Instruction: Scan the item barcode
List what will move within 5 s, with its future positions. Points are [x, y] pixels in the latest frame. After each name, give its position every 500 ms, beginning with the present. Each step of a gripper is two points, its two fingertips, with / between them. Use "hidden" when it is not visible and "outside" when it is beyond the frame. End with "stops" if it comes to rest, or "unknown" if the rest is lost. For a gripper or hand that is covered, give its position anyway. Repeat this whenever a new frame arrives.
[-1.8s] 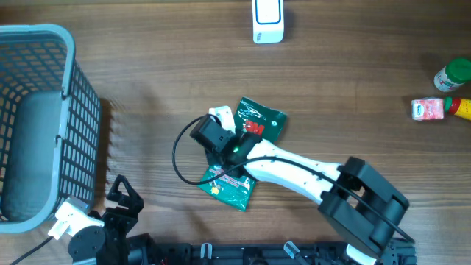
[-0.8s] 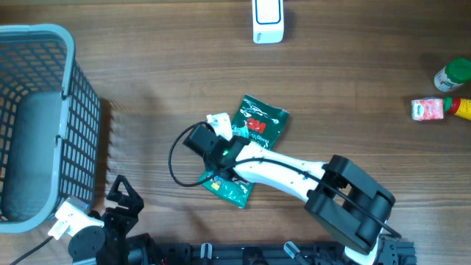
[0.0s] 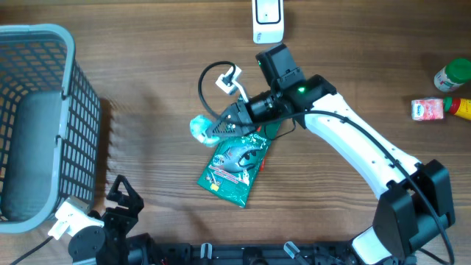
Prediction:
small light-blue packet: [202, 130] [198, 133] [202, 129] [213, 115] [219, 107] [250, 63] [250, 17] [246, 8] [247, 7] hidden [416, 74]
robot's right gripper: [209, 134]/[209, 134] [209, 140]/[209, 139] [204, 122]/[205, 123] [216, 101]/[216, 103] [224, 109]/[224, 109] [255, 69]/[257, 69] [251, 21]/[252, 21] [244, 18]/[246, 18] [273, 23]/[274, 24] [395, 28]/[397, 28] [408, 48]/[437, 69]

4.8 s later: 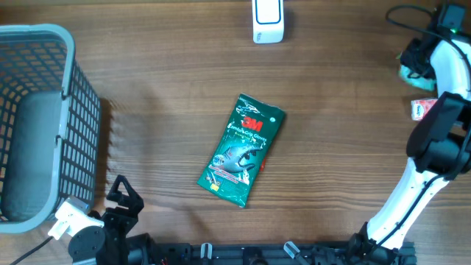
green 3M gloves pack: [241, 150] [241, 150] [241, 150] [241, 150] [241, 152] [256, 146] [266, 143] [268, 144] [266, 146] [250, 147] [251, 143]
red Nescafe stick sachet: [261, 144] [261, 144] [261, 144] [261, 144] [263, 145] [280, 146] [297, 146] [304, 146] stops
robot's right gripper: [408, 61]/[424, 71] [385, 37]/[411, 68] [221, 103]/[254, 116] [221, 127]/[252, 140] [229, 134]/[252, 144] [236, 132]/[239, 132] [223, 140]/[255, 132] [240, 150]/[273, 145] [254, 167]/[260, 165] [237, 168]/[238, 167] [228, 158]/[258, 144]

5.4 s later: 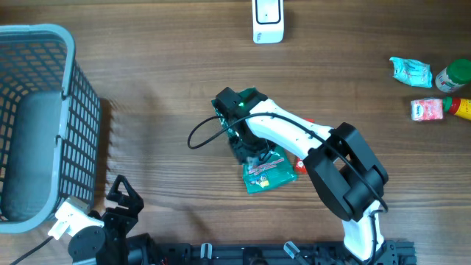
green 3M gloves pack: [254, 141] [237, 156] [216, 128] [215, 132] [213, 136] [210, 131] [220, 131] [239, 95] [238, 49] hidden hidden
robot's right gripper: [245, 158]/[259, 151] [233, 172]/[234, 172] [221, 144]/[221, 144] [211, 132]/[211, 132] [209, 128]/[209, 129] [206, 121]/[206, 122] [222, 143]/[222, 143] [239, 117]/[240, 117] [228, 69]/[228, 69] [253, 7]/[254, 7] outside

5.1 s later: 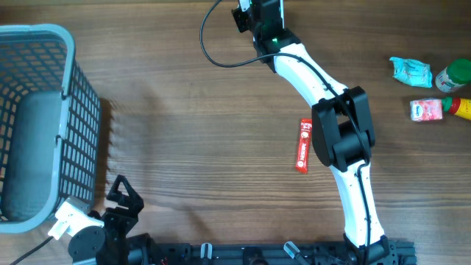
small light-blue packet: [411, 71] hidden hidden [443, 85] hidden hidden [443, 85] stops
red Nescafe stick sachet: [304, 146] [304, 146] [304, 146] [304, 146] [304, 146] [304, 146] [304, 146] [303, 144] [277, 152] [259, 142] [241, 132]
green-lidded jar: [454, 75] [457, 75] [460, 76] hidden hidden hidden [470, 79] stops
robot's right gripper: outside [295, 18]/[295, 18] [382, 58]/[382, 58] [379, 23]/[411, 39] [338, 44]/[376, 63] [296, 123]/[320, 134] [298, 143]/[316, 147] [299, 143]/[305, 144] [270, 151]/[271, 151] [240, 138]/[239, 138] [237, 129]/[236, 129]

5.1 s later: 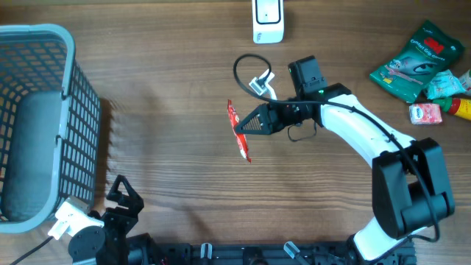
red Nescafe stick sachet: [238, 131] [261, 146] [261, 146] [261, 146] [261, 146] [260, 145] [261, 139] [258, 148] hidden hidden hidden
robot's right gripper: [237, 131]/[237, 131] [250, 138]/[280, 134] [254, 140]/[286, 155] [274, 145]/[305, 167] [263, 157]/[284, 184] [260, 152]/[269, 171] [276, 168]/[276, 168] [273, 134]/[291, 138] [251, 151]/[270, 139] [257, 157]/[267, 150] [257, 157]/[266, 151]

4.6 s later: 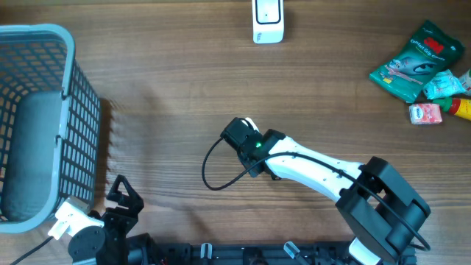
red Nescafe stick sachet: hidden hidden hidden [259, 152] [248, 164] [237, 154] [253, 147] [259, 141] stops
robot's right gripper: [257, 157]/[267, 150] [257, 157]/[266, 151] [257, 158]/[261, 155] [265, 159]/[265, 159] [251, 170]/[251, 170] [238, 160]/[238, 160] [260, 149]/[260, 149] [255, 137]/[267, 133] [248, 149]/[261, 139] [258, 148]/[271, 139] [266, 144]/[273, 139]

